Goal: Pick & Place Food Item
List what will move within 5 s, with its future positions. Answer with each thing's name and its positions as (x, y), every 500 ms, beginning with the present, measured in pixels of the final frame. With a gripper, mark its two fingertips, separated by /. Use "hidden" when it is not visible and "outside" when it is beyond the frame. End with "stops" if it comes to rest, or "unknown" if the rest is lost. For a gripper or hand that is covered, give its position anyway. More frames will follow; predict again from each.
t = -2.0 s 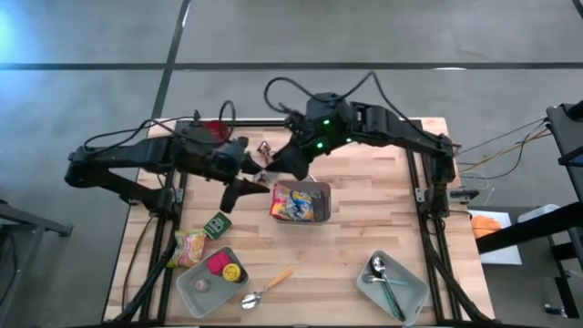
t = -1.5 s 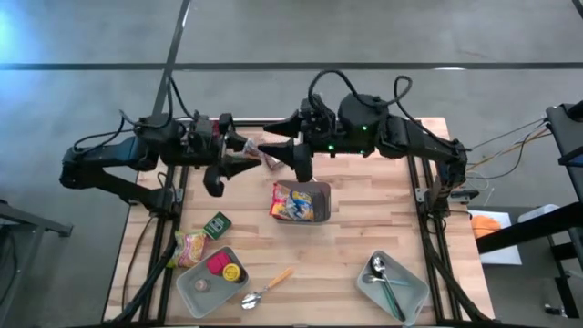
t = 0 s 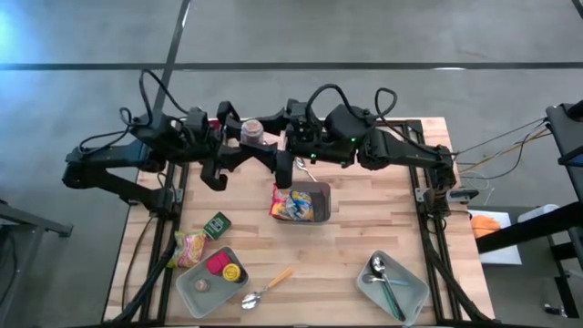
robot's left gripper: (261, 130)/(259, 145) (262, 131)/(259, 145) (263, 130)/(260, 148) (266, 137)/(264, 152) (268, 140)/(266, 154) (263, 135)/(261, 149) (263, 136)/(261, 150) (258, 136)/(256, 150) (262, 137)/(260, 151) stops
robot's right gripper: (241, 145)/(247, 125) (243, 140)/(246, 126) (242, 140)/(246, 127) (241, 145)/(244, 132) (241, 160)/(245, 138) (240, 159)/(247, 135) (241, 154)/(248, 131) (245, 151)/(252, 125) (244, 149)/(251, 122) (239, 153)/(247, 125) (240, 152)/(247, 124)

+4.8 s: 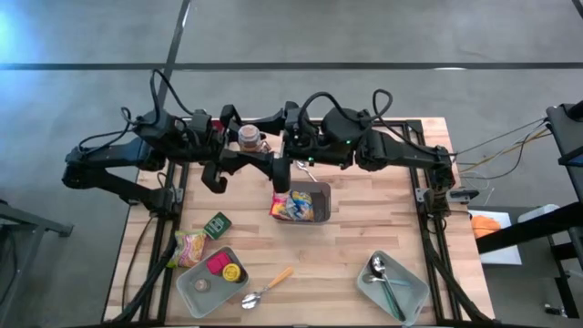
small clear spice jar: (250, 139) (251, 140) (252, 140) (252, 142) (254, 148) (257, 157) (261, 166) hidden hidden hidden hidden
robot's left gripper: (265, 139)/(262, 153) (267, 140)/(264, 154) (267, 141)/(263, 155) (266, 139)/(263, 153) (263, 138)/(258, 165) (244, 142)/(249, 151) (250, 153)/(259, 156) (260, 163)/(271, 167) (265, 166)/(274, 170) (266, 170)/(272, 173) (260, 169)/(266, 173)
robot's right gripper: (240, 152)/(247, 125) (240, 151)/(247, 125) (243, 144)/(247, 130) (243, 146)/(246, 132) (245, 157)/(247, 142) (254, 165)/(257, 150) (258, 175)/(260, 161) (260, 173)/(263, 159) (260, 174)/(263, 161) (260, 176)/(263, 163) (259, 181)/(263, 160)

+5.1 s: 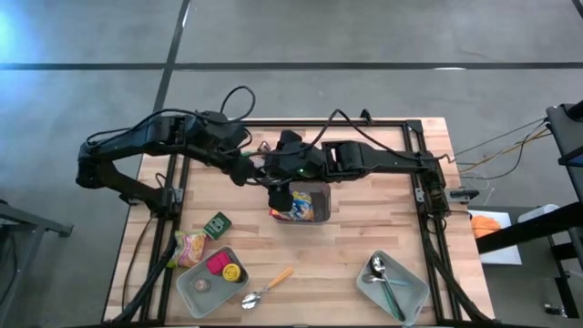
small clear spice jar: hidden hidden (193, 228) (191, 260) hidden hidden hidden (194, 288) (196, 296) hidden hidden
robot's left gripper: (257, 169)/(262, 174) (220, 184)/(222, 192) (198, 213)/(196, 225) (189, 250)/(181, 262) (188, 291)/(179, 303) (189, 296)/(180, 307) (186, 275)/(180, 287) (191, 281)/(186, 293) (201, 289)/(195, 301) (202, 294)/(194, 303) (204, 298)/(195, 306)

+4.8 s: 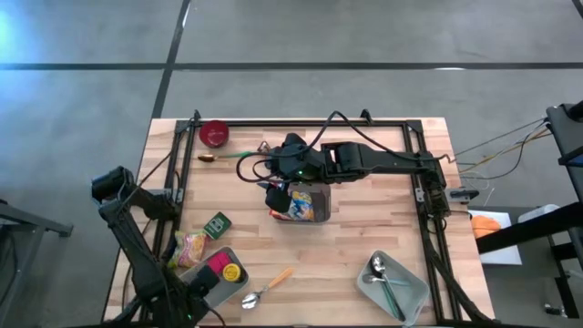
robot's left gripper: (203, 298)/(194, 307) (205, 295)/(196, 302) (207, 292)/(197, 299) (209, 294)/(198, 302) (212, 292)/(194, 305) (204, 294)/(186, 313) (209, 250)/(200, 275) (224, 193)/(226, 215) (232, 164)/(237, 184) (254, 168)/(260, 187) (224, 184)/(232, 199)
robot's right gripper: (259, 184)/(267, 161) (259, 184)/(267, 161) (259, 184)/(267, 160) (259, 184)/(267, 161) (259, 184)/(267, 161) (259, 184)/(267, 161) (259, 184)/(267, 161) (247, 176)/(250, 149) (268, 145)/(284, 128) (307, 139)/(321, 120) (339, 150)/(353, 134)

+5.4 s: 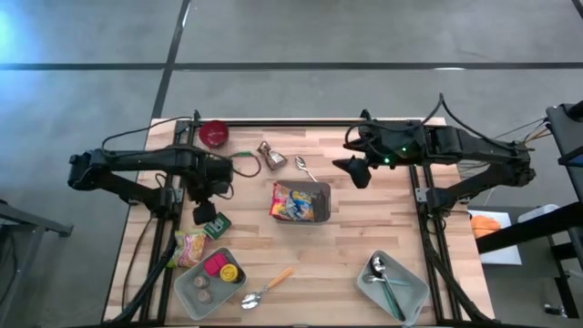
pink and green snack bag: (188, 249) (188, 249) (188, 249) (187, 249) (187, 249) (186, 250) (187, 249) (202, 236) (245, 212) (261, 209) (259, 216)
robot's left gripper: (205, 205)/(208, 216) (193, 218)/(199, 231) (194, 223)/(204, 237) (199, 237)/(206, 247) (200, 237)/(207, 247) (201, 241)/(202, 243) (204, 241)/(204, 241) (215, 229)/(215, 229) (246, 206)/(246, 206) (255, 203)/(255, 203) (252, 208)/(252, 208)
robot's right gripper: (333, 163)/(342, 148) (336, 163)/(345, 148) (336, 163)/(345, 148) (336, 167)/(345, 151) (336, 169)/(344, 153) (336, 169)/(344, 153) (336, 168)/(343, 152) (330, 163)/(337, 147) (312, 175)/(318, 157) (291, 178)/(295, 159) (272, 187)/(268, 170)

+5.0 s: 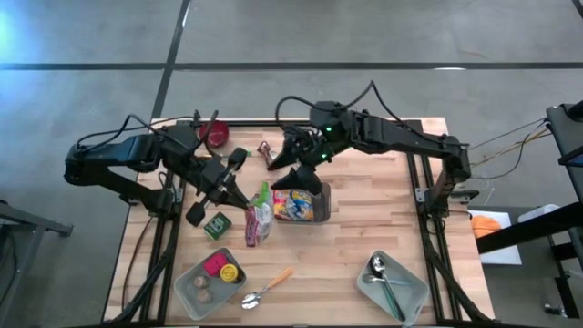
pink and green snack bag: (259, 216) (257, 218) (258, 218) (259, 221) (257, 225) (252, 225) (247, 220) (244, 209) (243, 195) (243, 194) (262, 194)
robot's left gripper: (252, 208)/(252, 208) (250, 209)/(250, 209) (251, 208)/(251, 208) (254, 210)/(254, 210) (253, 207)/(253, 207) (254, 205)/(254, 205) (256, 201)/(256, 201) (258, 197)/(258, 197) (256, 174)/(251, 185) (257, 161)/(248, 181) (254, 154)/(248, 174)
robot's right gripper: (272, 187)/(268, 170) (278, 199)/(265, 177) (283, 203)/(264, 182) (281, 205)/(265, 190) (275, 200)/(269, 195) (277, 207)/(270, 201) (273, 206)/(273, 206) (267, 200)/(267, 200) (268, 199)/(268, 199) (270, 197)/(270, 197) (276, 194)/(276, 194)

